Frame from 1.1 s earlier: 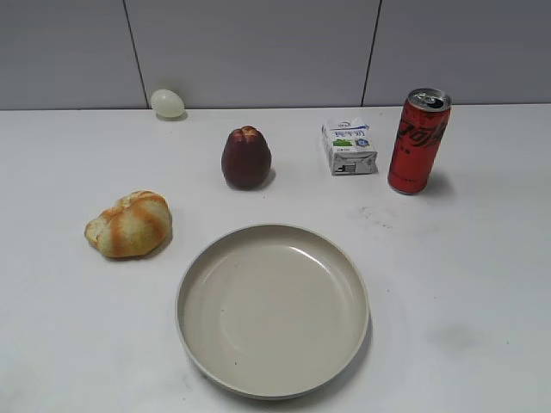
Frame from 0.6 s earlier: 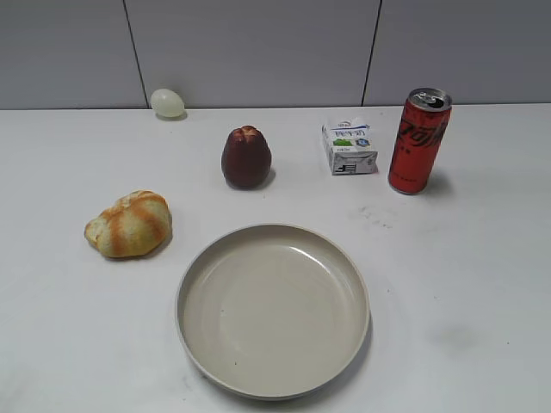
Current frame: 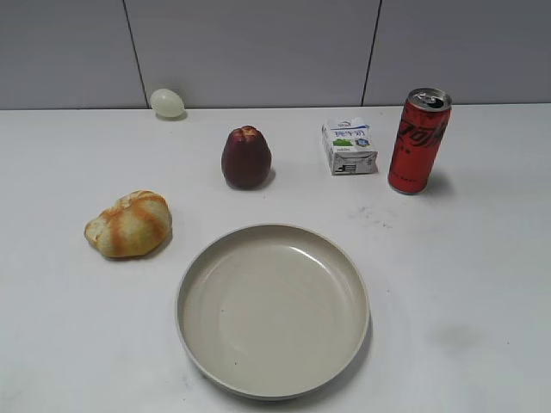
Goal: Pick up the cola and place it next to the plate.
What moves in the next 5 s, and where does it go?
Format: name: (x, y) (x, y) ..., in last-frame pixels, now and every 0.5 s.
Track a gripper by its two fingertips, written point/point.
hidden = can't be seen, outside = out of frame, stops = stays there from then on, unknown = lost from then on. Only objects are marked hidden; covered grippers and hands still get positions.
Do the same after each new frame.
red cola can: (419, 141) (419, 141) (419, 141) (422, 138) (425, 133) (429, 155) (433, 196) (435, 231) (427, 242) (419, 253) (418, 253)
black robot gripper: outside outside (418, 59)/(475, 61) (416, 73)/(470, 74) (412, 97)/(462, 95) (412, 130)/(461, 127) (414, 170)/(465, 167) (415, 204)/(466, 201) (406, 214)/(456, 210) (397, 223)/(446, 220) (424, 114)/(480, 114)

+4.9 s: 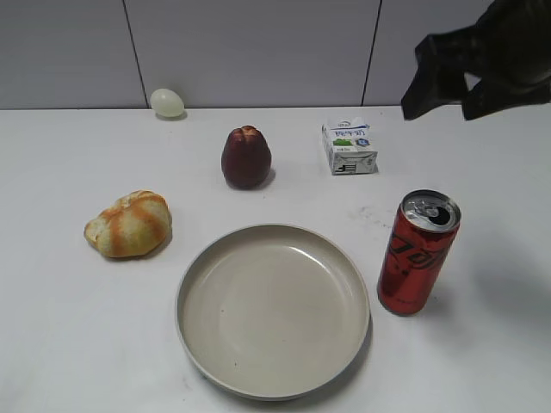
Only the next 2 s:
black robot gripper: (406, 119)/(467, 119) (517, 89)/(548, 89) outside outside outside

